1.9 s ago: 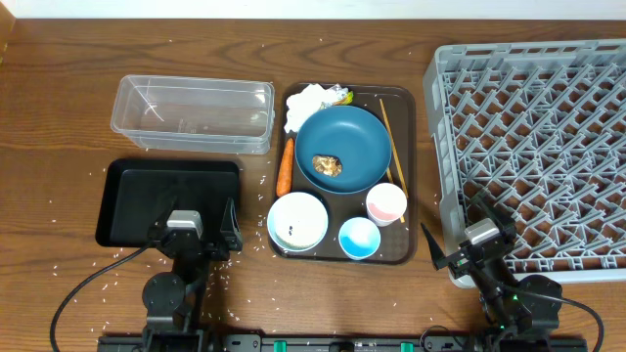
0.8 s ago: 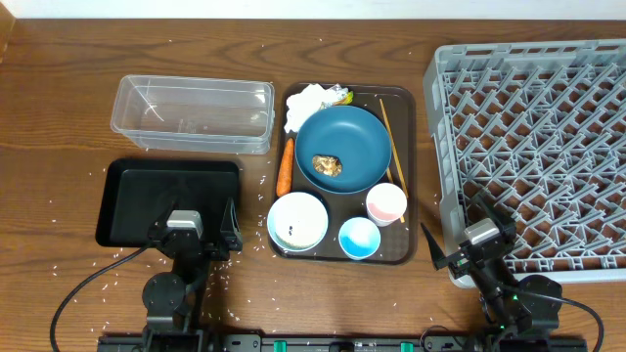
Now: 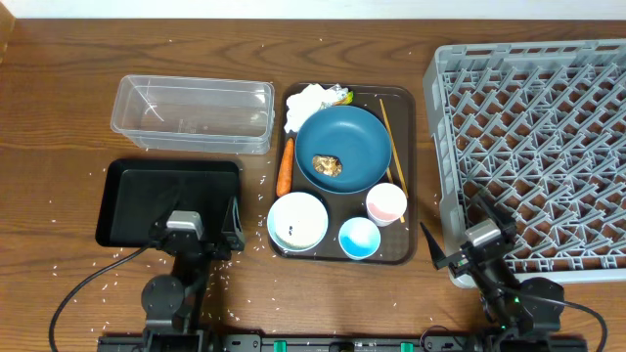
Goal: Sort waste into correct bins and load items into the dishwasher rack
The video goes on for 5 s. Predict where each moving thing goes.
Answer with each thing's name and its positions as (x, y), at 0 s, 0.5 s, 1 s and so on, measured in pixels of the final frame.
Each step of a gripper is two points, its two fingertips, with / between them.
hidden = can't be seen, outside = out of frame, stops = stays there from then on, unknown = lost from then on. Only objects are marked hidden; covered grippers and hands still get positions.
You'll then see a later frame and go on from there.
light blue cup: (359, 239) (359, 239) (359, 239) (359, 239) (358, 239) (354, 242) (349, 244) (351, 199) (363, 181) (414, 172) (489, 152)
robot's left gripper: (183, 195)/(233, 198) (183, 184)/(235, 189) (212, 110)/(260, 107) (266, 141)/(310, 145) (296, 199)/(337, 213) (330, 221)/(357, 236) (336, 239)/(337, 239) (323, 184)/(324, 185) (356, 175)/(357, 176) (350, 165)/(362, 177) (322, 142)/(354, 159)
robot's right gripper: (423, 222)/(473, 196) (430, 218)/(481, 187) (427, 149)/(471, 136) (418, 153)/(458, 150) (462, 156)/(509, 177) (467, 159)/(514, 182) (468, 160)/(515, 183) (429, 160)/(464, 160) (394, 192)/(387, 153) (367, 189)/(366, 166) (499, 163)/(525, 169)

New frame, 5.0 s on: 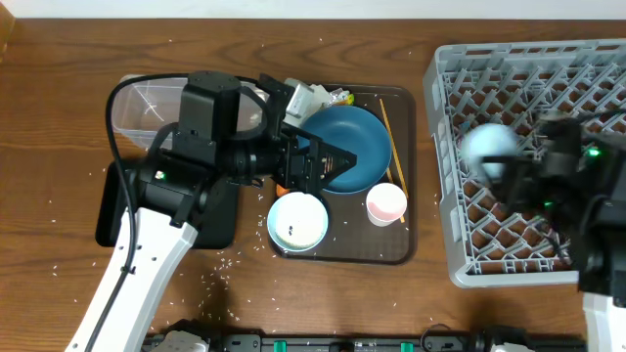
light blue cup: (489, 152) (620, 201) (620, 200) (617, 200) hidden hidden hidden hidden hidden (615, 200) (615, 200)
pink cup: (386, 204) (386, 204) (386, 204) (386, 204) (386, 204) (380, 199) (370, 189) (359, 180) (342, 160) (349, 173) (346, 167)
robot's left gripper: (322, 142)/(354, 159) (319, 153)/(352, 167) (319, 155)/(352, 169) (318, 156)/(351, 170) (309, 164)/(352, 181) (347, 181)/(373, 194) (368, 198)/(372, 201) (353, 185)/(354, 186) (331, 155)/(332, 155) (341, 166)/(341, 167) (329, 146)/(346, 165)
robot's right gripper: (499, 163)/(525, 169) outside outside outside (598, 134)/(607, 165) (560, 160)/(589, 193) (561, 163)/(590, 198) (538, 150)/(569, 174) (433, 169)/(446, 143) (359, 202)/(362, 161) (351, 191)/(357, 164)

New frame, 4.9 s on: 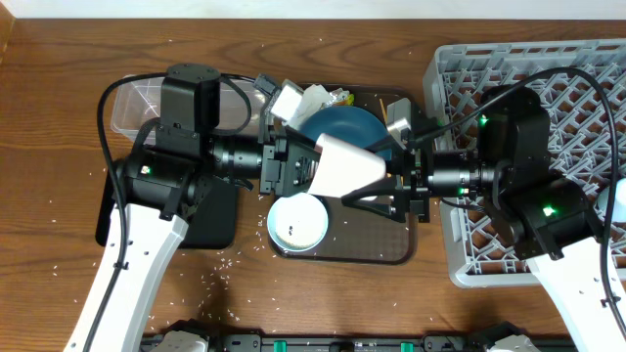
robot's left gripper: (336, 156)/(344, 170) (306, 130)/(335, 144) (304, 139)/(333, 150) (299, 143)/(331, 152) (299, 144)/(330, 152) (298, 143)/(330, 152) (245, 173)/(292, 173) (230, 187)/(276, 188) (268, 153)/(302, 156) (285, 161)/(309, 159) (298, 162)/(301, 162)
robot's right gripper: (346, 193)/(350, 164) (472, 148)/(498, 153) outside outside outside outside (499, 73)/(516, 87) (390, 148)/(426, 150) (391, 157)/(427, 161) (412, 148)/(454, 151) (413, 149)/(456, 152)

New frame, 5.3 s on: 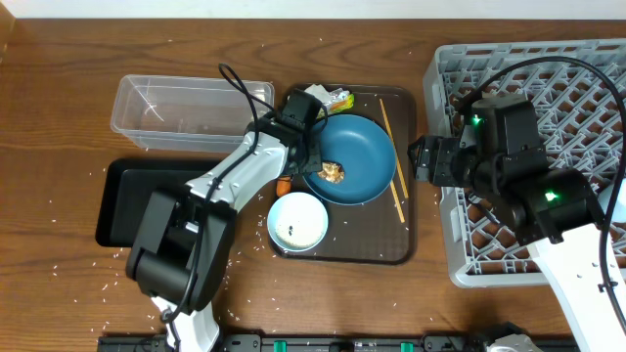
dark blue plate: (348, 159) (276, 176) (205, 193) (163, 197) (148, 189) (139, 183) (143, 182) (140, 184) (204, 168) (303, 155) (345, 168)
brown food scrap: (330, 172) (276, 192) (223, 213) hidden hidden hidden hidden (205, 214) (223, 218) (223, 218) hidden
robot's left gripper: (303, 163)/(304, 163) (288, 155)/(289, 155) (162, 210)/(164, 209) (103, 210)/(104, 209) (97, 204)/(98, 204) (97, 187)/(98, 187) (102, 184)/(103, 184) (97, 186)/(98, 186) (123, 184)/(124, 184) (247, 151)/(249, 151) (286, 147)/(287, 147)
robot's right gripper: (413, 149)/(456, 153) (413, 151)/(457, 154) (412, 150)/(457, 154) (412, 150)/(458, 154) (412, 150)/(458, 154) (412, 150)/(458, 154) (412, 151)/(458, 155) (411, 149)/(457, 153) (411, 151)/(457, 155) (373, 146)/(406, 135) (382, 159)/(400, 154)

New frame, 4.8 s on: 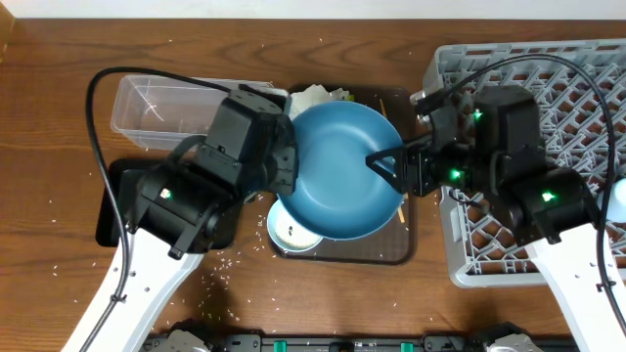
dark blue plate: (340, 170) (353, 162) (512, 85) (602, 51) (602, 83) (599, 85) (589, 95) (572, 102) (545, 109) (524, 117) (520, 119)
robot's left gripper: (281, 149)/(282, 149) (286, 142)/(296, 144) (253, 136)/(311, 148) (241, 145)/(302, 158) (239, 151)/(300, 164) (239, 152)/(299, 165) (240, 152)/(300, 165) (234, 157)/(295, 173) (215, 179)/(276, 197) (208, 185)/(271, 201) (219, 196)/(277, 209)
robot's right gripper: (370, 159)/(393, 149) (400, 147)/(400, 147) (561, 108)/(561, 108) outside outside outside (615, 71)/(617, 70) (561, 67)/(598, 50) (483, 80)/(519, 56) (360, 143)/(396, 123) (352, 167)/(379, 164)

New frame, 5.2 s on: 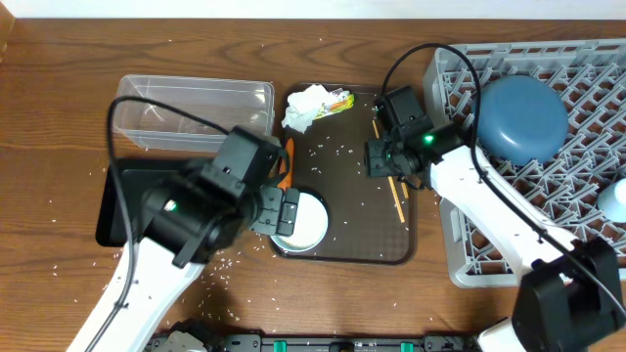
wooden chopstick: (388, 171) (388, 171) (396, 171) (450, 144) hidden hidden hidden hidden hidden hidden hidden
wooden chopstick: (394, 148) (394, 148) (394, 148) (394, 148) (394, 148) (394, 148) (394, 148) (392, 152) (445, 102) (460, 152) (460, 157)
robot's left gripper: (232, 194)/(288, 206) (227, 198)/(284, 210) (221, 201)/(279, 213) (221, 201)/(279, 213) (221, 201)/(279, 213) (221, 201)/(279, 213) (221, 201)/(279, 213) (221, 201)/(279, 213) (221, 201)/(279, 213) (229, 195)/(286, 207) (259, 203)/(309, 216)
robot's right gripper: (368, 159)/(393, 158) (377, 175)/(391, 174) (392, 170)/(392, 170) (461, 134)/(461, 134) (453, 142)/(476, 140) (387, 140)/(410, 136) (387, 153)/(399, 152) (395, 159)/(395, 159) (454, 120)/(454, 120) (457, 149)/(478, 149) (460, 125)/(488, 128)

